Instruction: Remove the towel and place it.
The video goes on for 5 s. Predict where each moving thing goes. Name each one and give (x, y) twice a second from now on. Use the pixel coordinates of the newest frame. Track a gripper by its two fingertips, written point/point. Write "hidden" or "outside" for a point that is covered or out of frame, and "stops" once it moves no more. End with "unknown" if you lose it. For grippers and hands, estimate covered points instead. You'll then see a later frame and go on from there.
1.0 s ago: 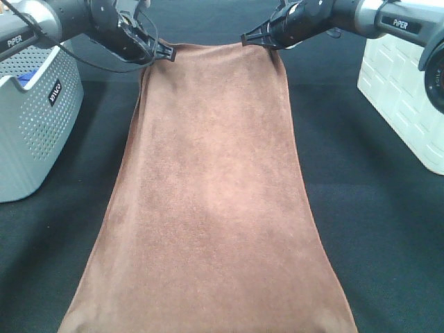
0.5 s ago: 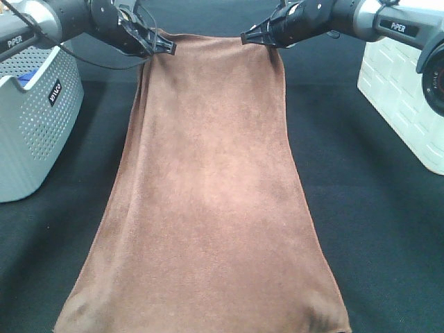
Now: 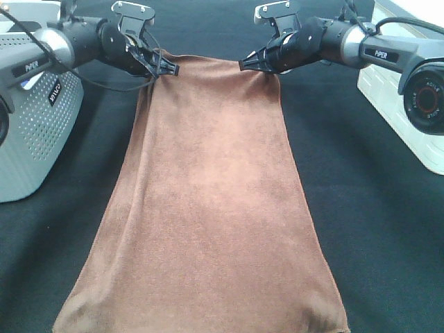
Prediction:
left gripper: (166, 71)/(162, 74) (168, 74)/(164, 77) (171, 77)/(167, 79) (163, 75)/(155, 76) (153, 72)/(140, 72) (161, 84)/(150, 84) (156, 89)/(152, 91) (152, 68)/(147, 70) (151, 34)/(139, 35) outside outside
right gripper: (262, 71)/(265, 72) (260, 75)/(264, 77) (259, 80)/(264, 81) (258, 86)/(263, 87) (257, 92)/(263, 92) (258, 78)/(266, 78) (258, 66)/(272, 64) (260, 59)/(278, 56) (264, 43)/(296, 36) outside outside

